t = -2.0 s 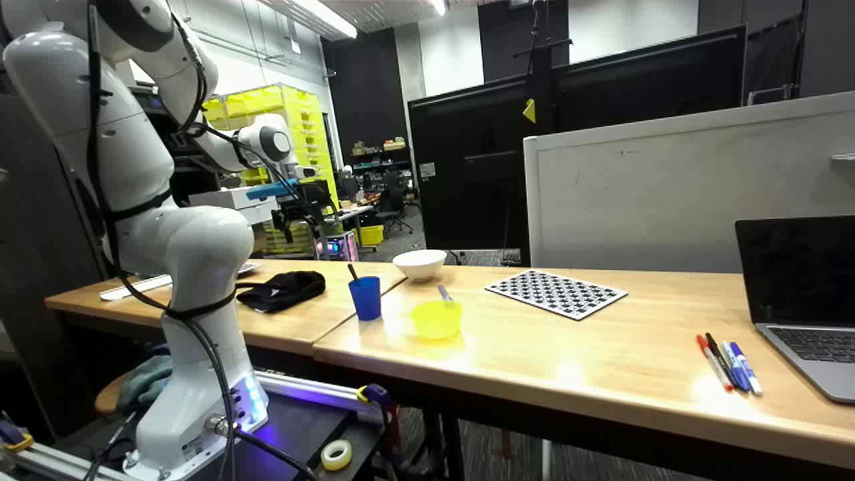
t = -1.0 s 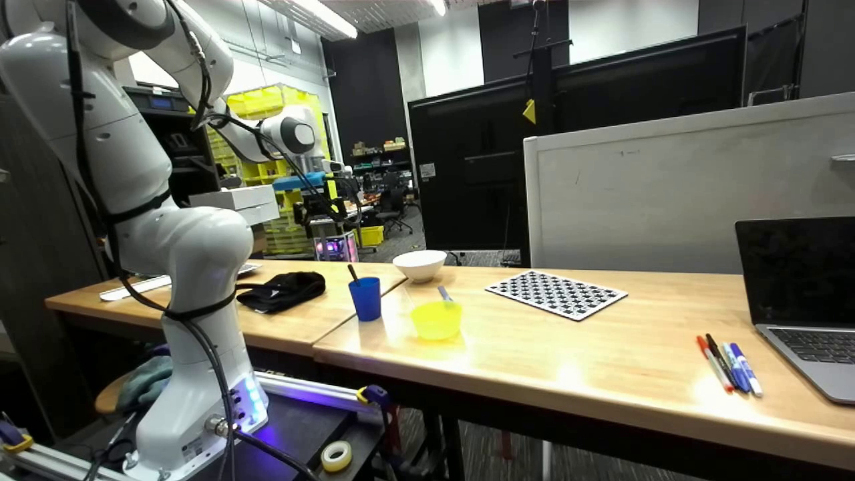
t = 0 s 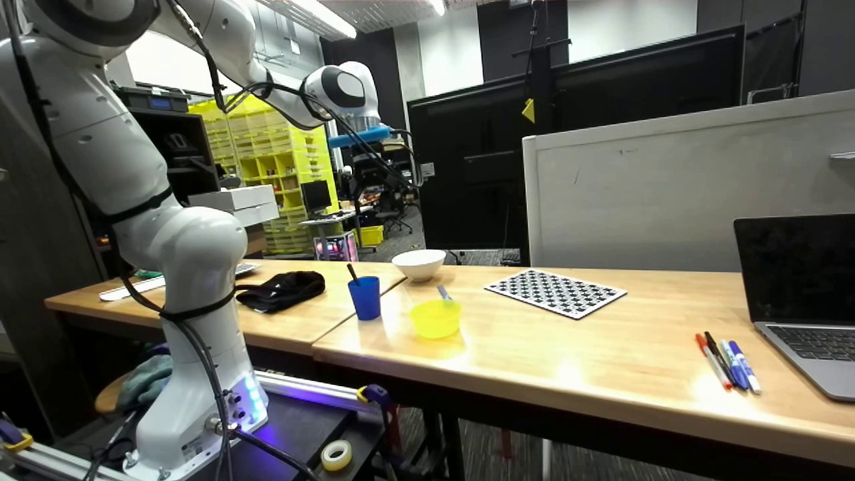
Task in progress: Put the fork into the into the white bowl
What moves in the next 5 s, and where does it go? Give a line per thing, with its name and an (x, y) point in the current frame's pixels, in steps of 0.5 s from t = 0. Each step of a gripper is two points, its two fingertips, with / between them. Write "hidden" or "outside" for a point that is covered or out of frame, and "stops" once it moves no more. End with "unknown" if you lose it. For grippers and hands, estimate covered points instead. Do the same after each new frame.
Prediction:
gripper: (395, 210)/(361, 216) (399, 218)/(364, 222) (413, 226)/(379, 228) (432, 224)/(399, 228) (434, 229)/(405, 233) (436, 229)/(406, 233) (444, 231)/(416, 239) (449, 257)/(422, 265) (459, 267)/(430, 273) (450, 283)/(422, 286) (450, 289)/(422, 291)

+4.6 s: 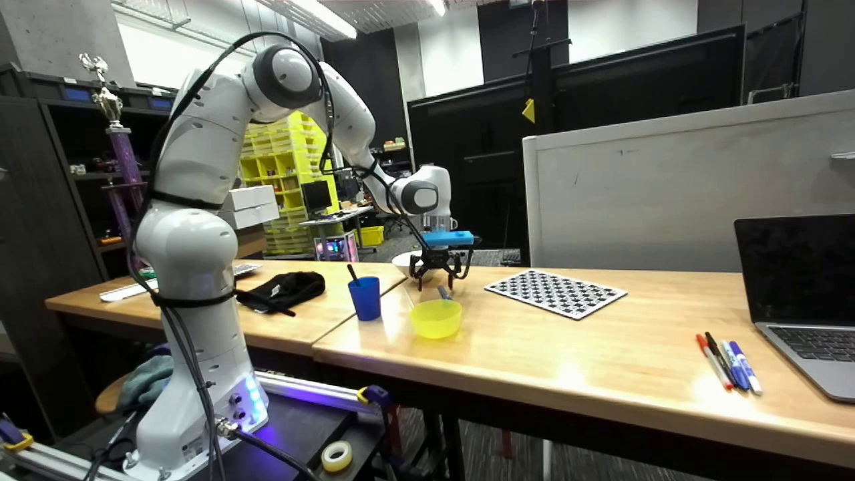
blue-grey fork: (449, 301) (449, 301) (449, 301) (449, 301) (449, 301) (446, 299) (443, 298) (446, 296) (450, 294) (460, 282) (445, 263)
gripper: (449, 286)/(421, 289) (450, 289)/(422, 291) (451, 289)/(423, 293) (451, 289)/(424, 295) (448, 289)/(424, 295) (441, 290)/(423, 294) (435, 290)/(425, 293) (431, 291)/(426, 293) (442, 290)/(437, 291) (454, 281)/(449, 283) (440, 265)/(435, 267)

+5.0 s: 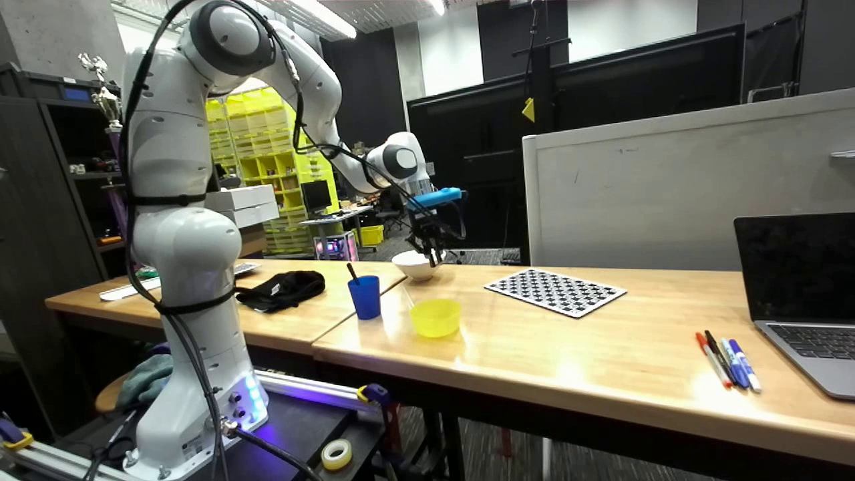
blue-grey fork: (445, 263) (428, 249) (411, 234) (392, 227) (372, 238) (368, 247) (393, 244) (409, 241) (404, 250) (412, 259) (431, 255)
white bowl: (419, 265) (419, 265) (419, 265) (419, 265) (419, 265) (419, 265) (419, 265) (419, 265) (419, 265) (425, 263) (444, 257)
gripper: (440, 265)/(435, 267) (399, 259)/(393, 260) (387, 242)/(381, 244) (389, 220)/(385, 223) (366, 224)/(361, 226) (362, 230)/(357, 231) (384, 231)/(379, 233) (388, 222)/(384, 224) (380, 234)/(377, 237) (395, 262)/(394, 265) (417, 268)/(414, 274)

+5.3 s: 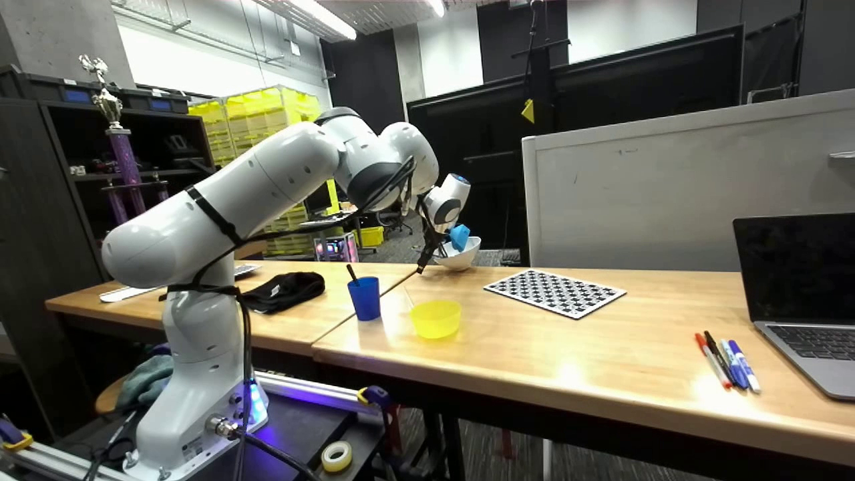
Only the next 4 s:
gripper: (424, 262)/(419, 272) (427, 257)/(421, 269) (428, 255)/(420, 267) (427, 254)/(418, 265) (427, 251)/(418, 263) (431, 247)/(421, 260) (433, 244)/(423, 258) (432, 237)/(421, 251) (421, 226)/(404, 238)

